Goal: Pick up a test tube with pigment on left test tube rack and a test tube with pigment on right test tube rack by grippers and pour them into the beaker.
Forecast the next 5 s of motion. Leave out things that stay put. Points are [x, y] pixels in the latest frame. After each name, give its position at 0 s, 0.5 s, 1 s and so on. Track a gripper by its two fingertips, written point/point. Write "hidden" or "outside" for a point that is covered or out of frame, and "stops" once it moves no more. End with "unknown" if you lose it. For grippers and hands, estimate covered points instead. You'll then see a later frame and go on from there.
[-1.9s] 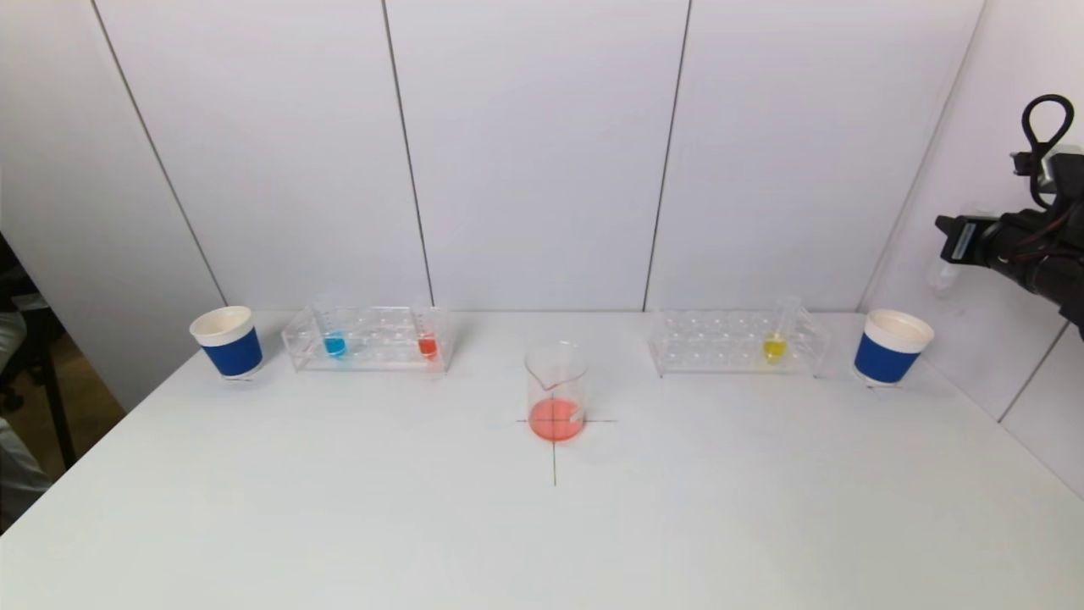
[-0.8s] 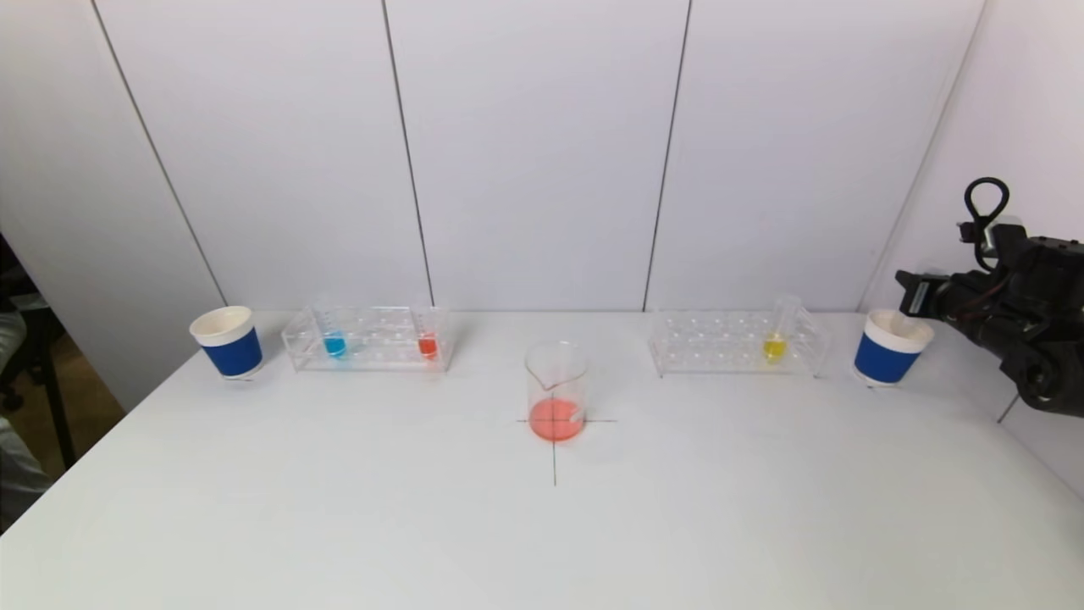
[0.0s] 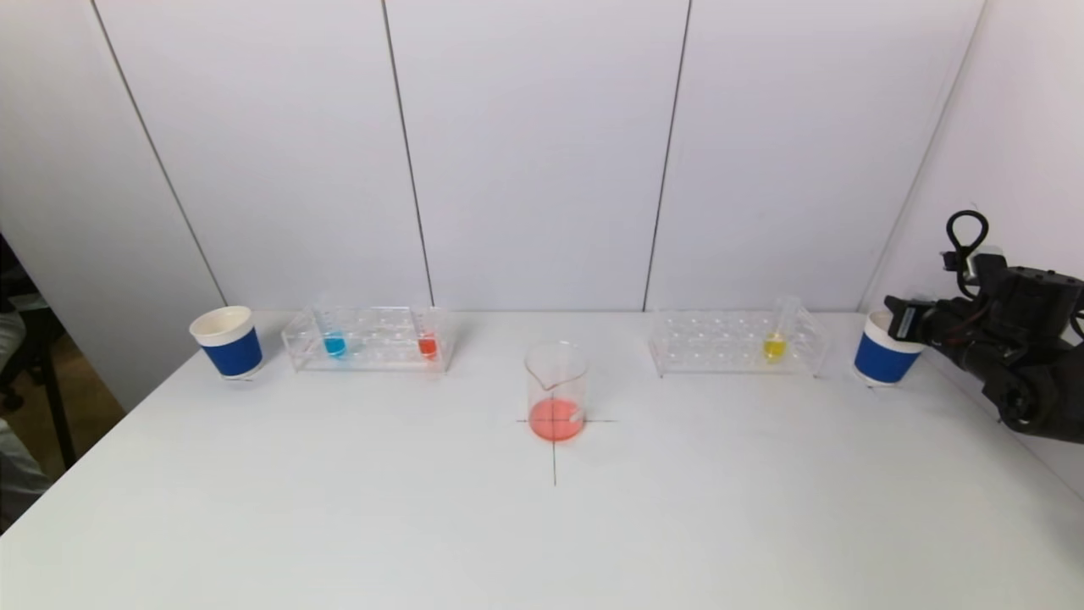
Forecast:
empty clear test tube: [903, 327] [903, 329] [904, 326] [904, 324] [896, 330] [883, 337] stops
robot's right gripper: [896, 295]/[916, 297] [897, 295]/[917, 297] [897, 291]/[917, 293] [897, 290]/[917, 292] [893, 290]/[923, 294] [873, 287]/[943, 296] [874, 286]/[946, 295] [887, 275]/[962, 285] [920, 254]/[1003, 264] [974, 251]/[1062, 263] [1040, 273]/outside

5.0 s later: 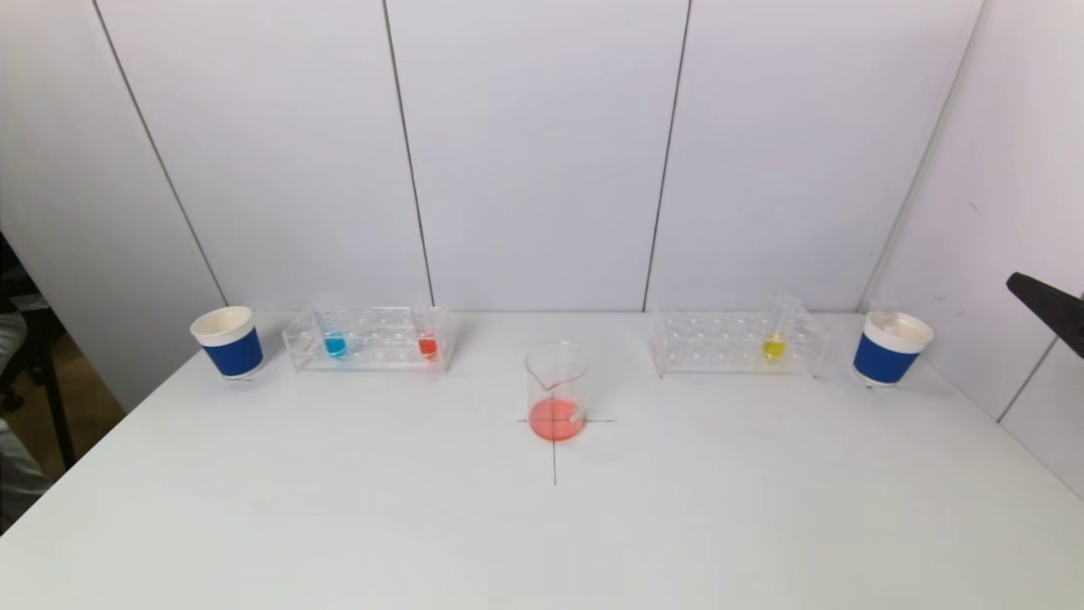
robot's right gripper: [1040, 273]/outside outside outside outside outside outside outside outside outside outside outside

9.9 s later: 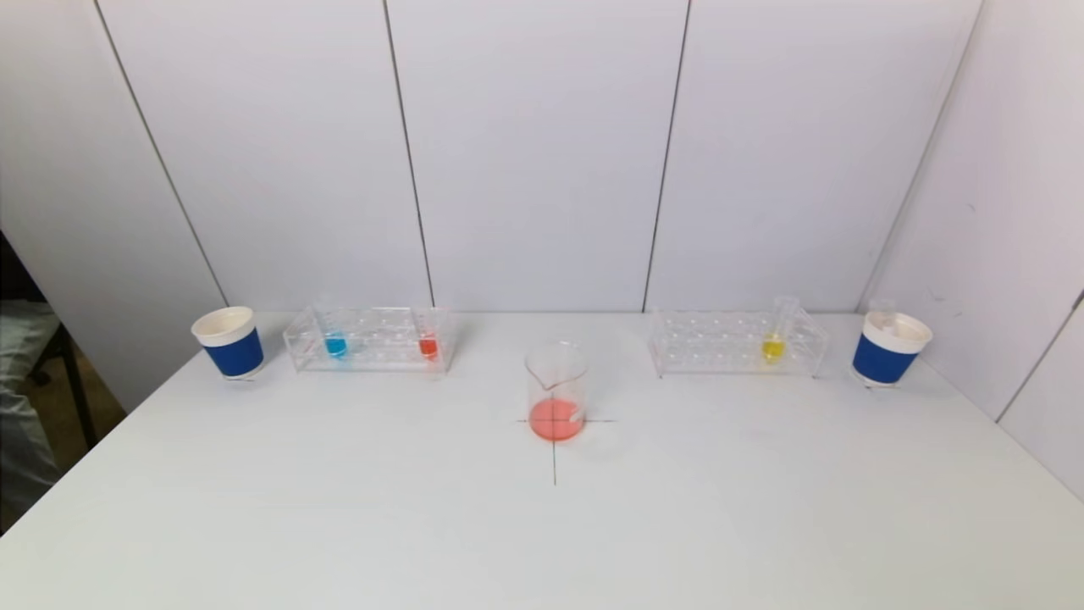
robot's left gripper: outside outside outside outside/[5, 407] [59, 259]/[176, 268] [176, 261]/[270, 266] [230, 268]/[311, 273] [247, 281]/[323, 284] [259, 307]/[330, 309] [275, 332]/[342, 334] [278, 328]/[343, 329]

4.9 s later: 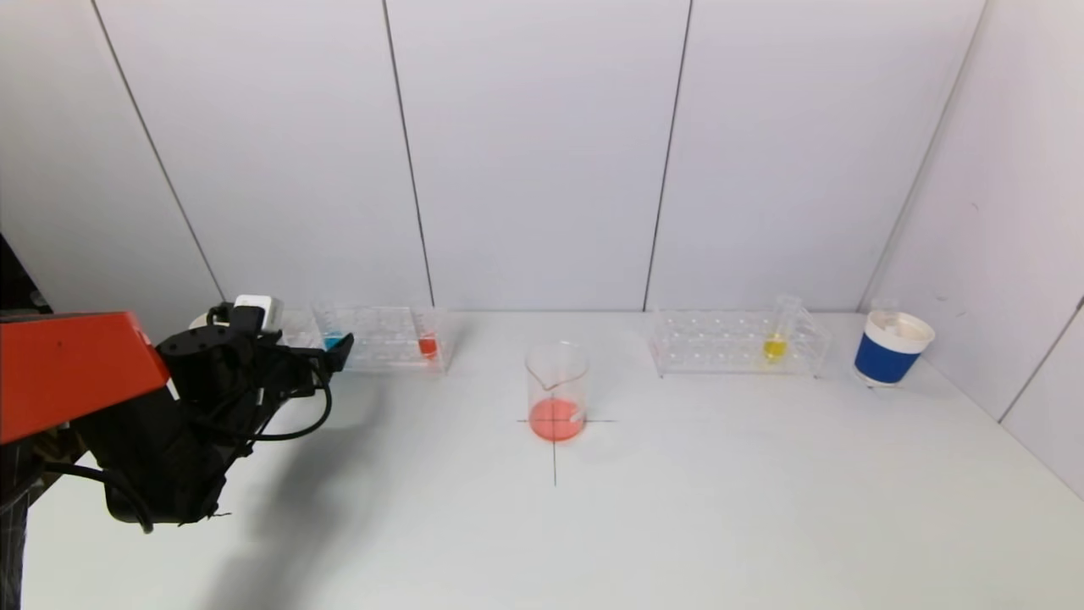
robot's left gripper: [278, 329]/[343, 331] [275, 313]/[341, 313] [279, 310]/[343, 310] [281, 306]/[345, 306] [284, 305]/[348, 305] [286, 303]/[350, 304] [290, 300]/[353, 301] stops

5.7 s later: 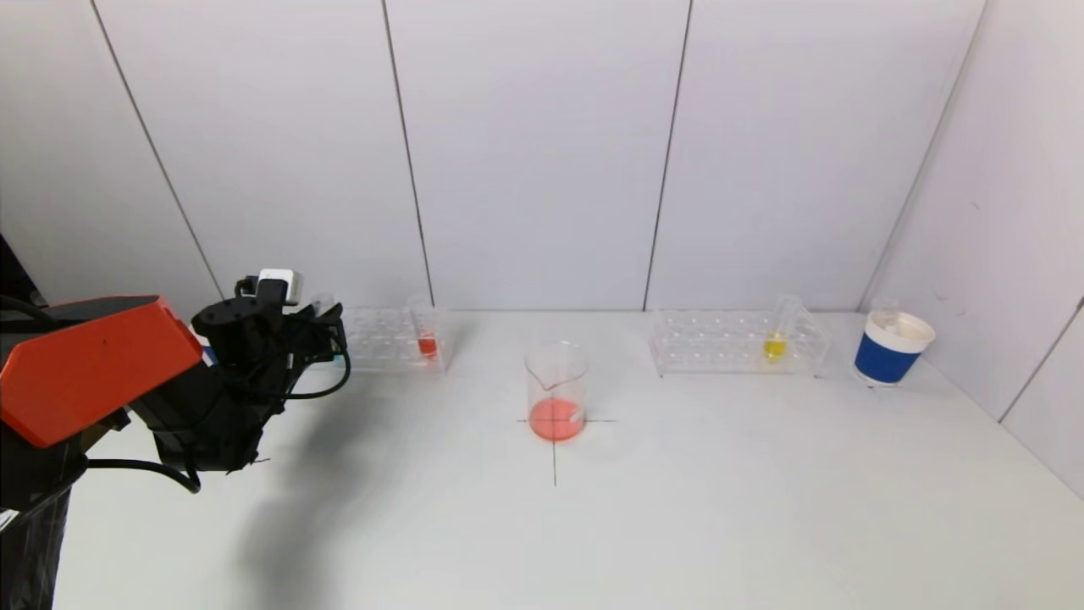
test tube with blue pigment: [330, 329] [330, 328] [329, 322] [325, 308] [319, 294] [311, 279] [300, 256] [295, 234] [295, 213] [318, 199] [362, 203]
robot's left gripper: [316, 301]/[330, 301] [316, 300]/[330, 300] [313, 293]/[327, 293] [309, 277]/[323, 277] [303, 263]/[318, 263] [295, 246]/[311, 246] [284, 221]/[300, 221] [273, 197]/[291, 197] [277, 174]/[295, 175] [300, 157]/[319, 158] [347, 157]/[366, 158]

